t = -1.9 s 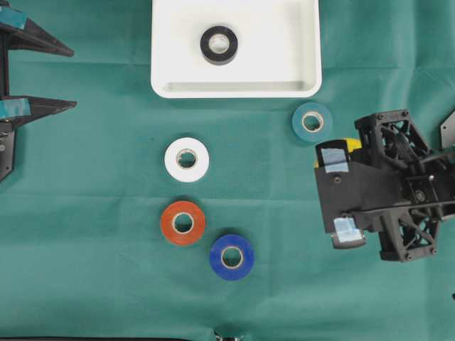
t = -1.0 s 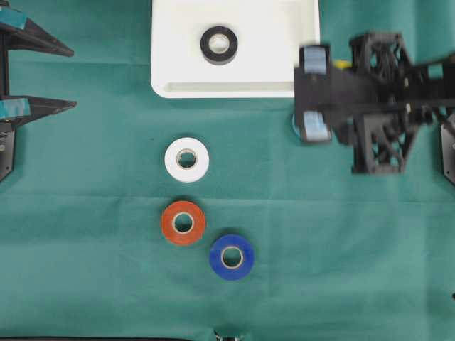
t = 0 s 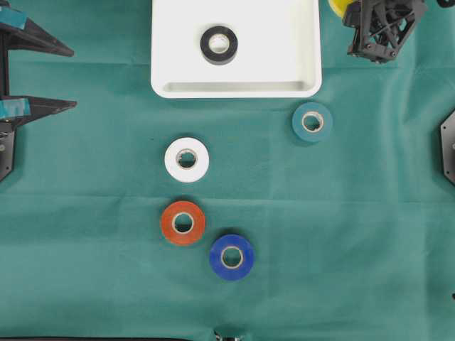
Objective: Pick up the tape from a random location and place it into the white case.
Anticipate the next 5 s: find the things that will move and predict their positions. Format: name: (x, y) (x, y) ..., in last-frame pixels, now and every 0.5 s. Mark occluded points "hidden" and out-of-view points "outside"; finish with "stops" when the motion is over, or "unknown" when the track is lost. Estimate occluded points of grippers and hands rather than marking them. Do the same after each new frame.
yellow tape roll: (355, 0) (329, 0) (274, 0) (265, 0) (265, 13) (268, 30) (269, 39) stops
robot's right gripper: (355, 2) (326, 4) outside outside (263, 27) (269, 49) (267, 48) (267, 49) (266, 48) (265, 48) (272, 27)

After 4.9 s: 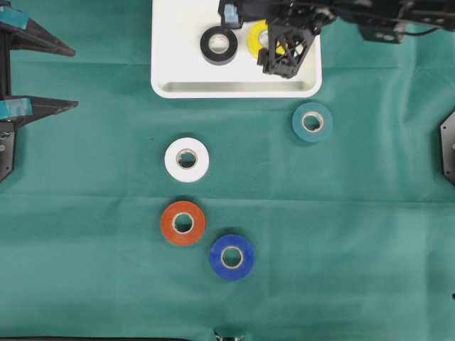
robot's left gripper: (61, 76) (61, 76) (61, 76) (61, 76) (61, 76) (61, 76) (61, 75) (62, 74) (62, 74) (62, 74) (62, 86)
robot's right gripper: (270, 36) (284, 2) outside outside (276, 28) (264, 89) (311, 83) (366, 81) (376, 99) stops

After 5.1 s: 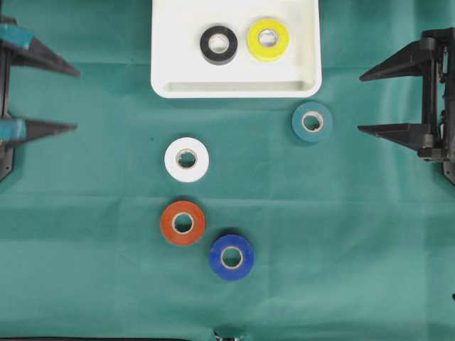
robot's left gripper: (63, 97) (65, 150) (91, 142) (161, 144) (183, 148) (169, 157) (166, 162) (171, 163) (170, 168) (174, 176) (177, 173)

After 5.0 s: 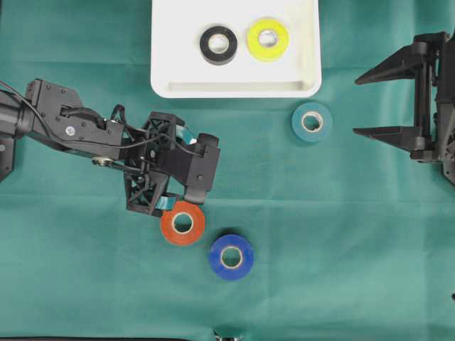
white tape roll: (187, 160) (187, 160) (187, 160) (186, 158) (186, 157) (192, 155) (192, 149) (186, 139) (183, 138) (182, 138) (180, 101)
robot's left gripper: (177, 173) (179, 175) (179, 175) (179, 170) (178, 169) (184, 171) (176, 162) (168, 153) (166, 151) (165, 152) (168, 114)

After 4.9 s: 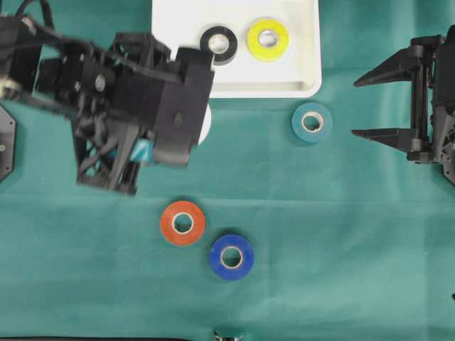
white tape roll: (181, 119) (177, 22) (167, 1) (202, 0) (216, 0) (217, 16) (215, 35) (215, 39) (215, 42) stops
robot's left gripper: (167, 131) (165, 40) (163, 17) (202, 13) (216, 7) (215, 31) (215, 41) stops

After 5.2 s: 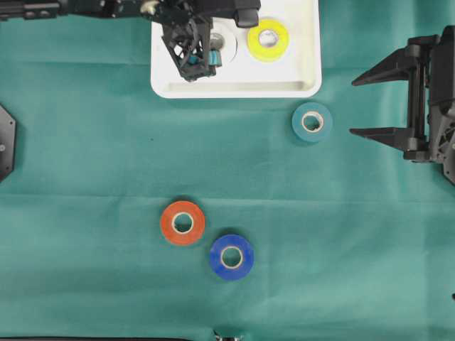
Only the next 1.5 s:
robot's left gripper: (209, 39) (205, 18) (199, 5) unknown

